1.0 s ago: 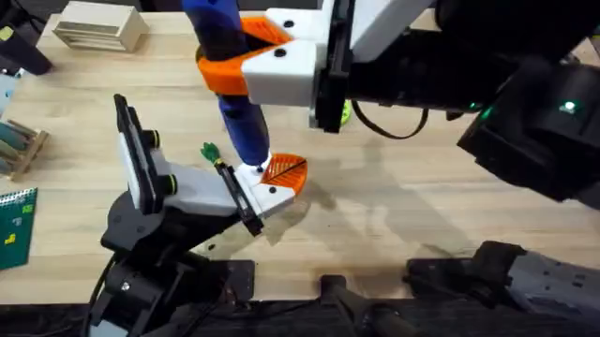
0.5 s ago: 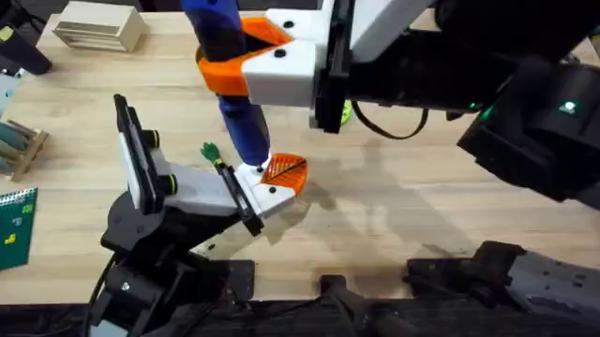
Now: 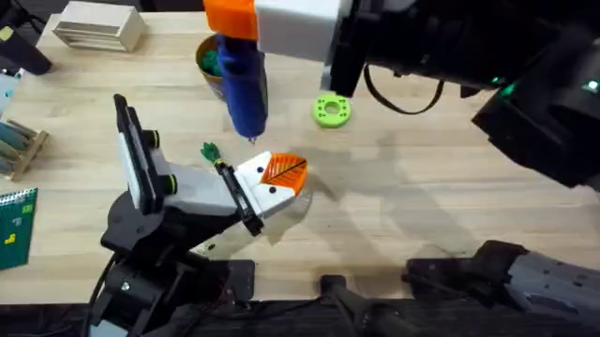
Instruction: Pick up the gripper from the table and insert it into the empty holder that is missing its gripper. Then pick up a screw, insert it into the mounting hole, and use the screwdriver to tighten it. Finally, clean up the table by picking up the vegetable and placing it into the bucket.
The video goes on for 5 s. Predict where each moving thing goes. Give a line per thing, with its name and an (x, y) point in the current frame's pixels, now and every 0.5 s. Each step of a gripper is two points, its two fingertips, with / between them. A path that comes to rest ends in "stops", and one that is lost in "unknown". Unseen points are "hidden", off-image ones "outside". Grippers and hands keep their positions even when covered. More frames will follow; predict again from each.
blue electric screwdriver: (238, 49) (324, 52) (427, 88) (434, 83) hidden hidden (432, 80) stops
left gripper: (305, 159)/(307, 163) (305, 159)/(307, 163) (305, 159)/(307, 163) (305, 159)/(307, 163) (305, 159)/(307, 163) (281, 137)/(304, 153) (258, 115)/(301, 142) (192, 142)/(251, 125) (176, 162)/(237, 132) (182, 173)/(232, 143) (206, 168)/(228, 153)
right gripper: (207, 18)/(215, 4) (300, 44)/(309, 31) (413, 91)/(423, 77) (406, 116)/(427, 74) (388, 114)/(427, 76) (377, 102)/(417, 69) (366, 90)/(407, 61) (360, 83)/(403, 58) (357, 79)/(399, 52) (358, 76)/(400, 48) (358, 74)/(401, 45)

